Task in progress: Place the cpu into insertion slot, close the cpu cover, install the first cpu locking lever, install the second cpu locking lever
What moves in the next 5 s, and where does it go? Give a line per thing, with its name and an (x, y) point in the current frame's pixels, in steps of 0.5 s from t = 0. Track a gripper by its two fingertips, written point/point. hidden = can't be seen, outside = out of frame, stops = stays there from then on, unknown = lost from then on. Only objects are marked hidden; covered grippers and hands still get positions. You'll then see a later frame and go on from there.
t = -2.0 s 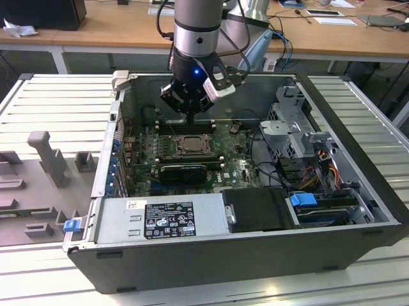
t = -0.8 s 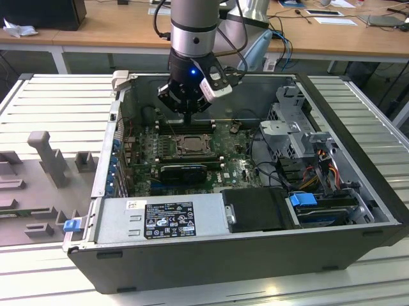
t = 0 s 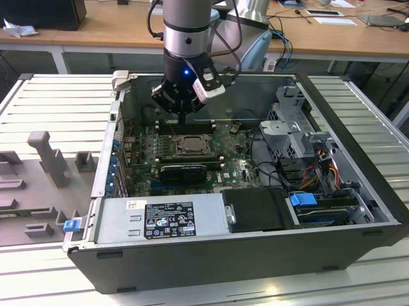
metal cpu locking lever: (170, 126) (170, 126) (170, 126) (170, 126) (170, 126) (170, 126) (170, 126) (171, 126) (173, 126) (176, 125) (189, 129)
gripper: (181, 126)/(181, 126) (178, 126)/(177, 126) (174, 126)/(174, 126) (167, 127)/(167, 127) (162, 126)/(162, 126) (160, 123)/(160, 123) (160, 121)/(160, 121) (162, 121)/(162, 121) (166, 121)/(166, 121) (173, 121)/(173, 121) (177, 121)/(176, 121)

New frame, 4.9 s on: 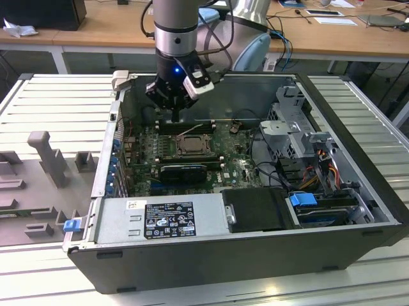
gripper: (176, 121)/(176, 121) (179, 121)/(178, 121) (180, 121)/(180, 121) (184, 121)/(184, 121) (185, 122)/(184, 122) (188, 124)/(188, 124) (192, 126)/(192, 126) (194, 127)/(194, 127) (196, 128)/(196, 128) stops

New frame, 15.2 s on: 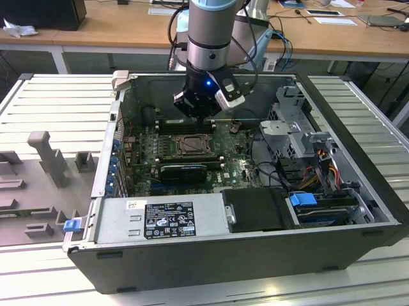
gripper: (199, 128)/(199, 128) (200, 132)/(200, 132) (201, 139)/(201, 139) (201, 141)/(201, 141) (202, 142)/(201, 142) (202, 145)/(202, 145) (202, 146)/(202, 146) (202, 147)/(201, 147) (201, 147)/(201, 147) (198, 147)/(198, 147) (195, 147)/(194, 147)

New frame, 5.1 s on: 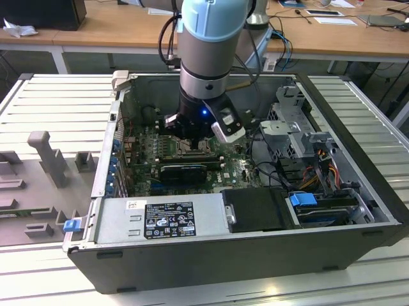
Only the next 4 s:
gripper: (194, 147)/(193, 147) (189, 148)/(189, 148) (187, 150)/(187, 150) (183, 153)/(182, 153) (180, 153)/(180, 153) (180, 153)/(180, 153) (179, 154)/(179, 154) (176, 156)/(176, 156) (176, 157)/(176, 157)

